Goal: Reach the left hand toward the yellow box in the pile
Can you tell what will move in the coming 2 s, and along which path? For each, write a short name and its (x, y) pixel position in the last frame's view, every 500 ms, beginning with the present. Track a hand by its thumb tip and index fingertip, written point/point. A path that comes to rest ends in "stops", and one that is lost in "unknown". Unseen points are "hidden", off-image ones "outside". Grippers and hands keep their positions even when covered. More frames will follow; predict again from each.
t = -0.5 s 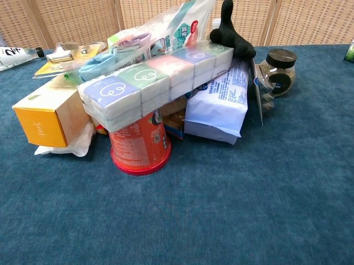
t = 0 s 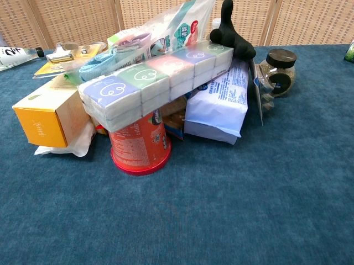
yellow cardboard box: (56, 110) (56, 110) (56, 110) (53, 106) (51, 103)
left robot hand: outside (5, 102)/(28, 48) (45, 94)/(71, 57) (50, 86)/(70, 64) (33, 83)/(47, 60)

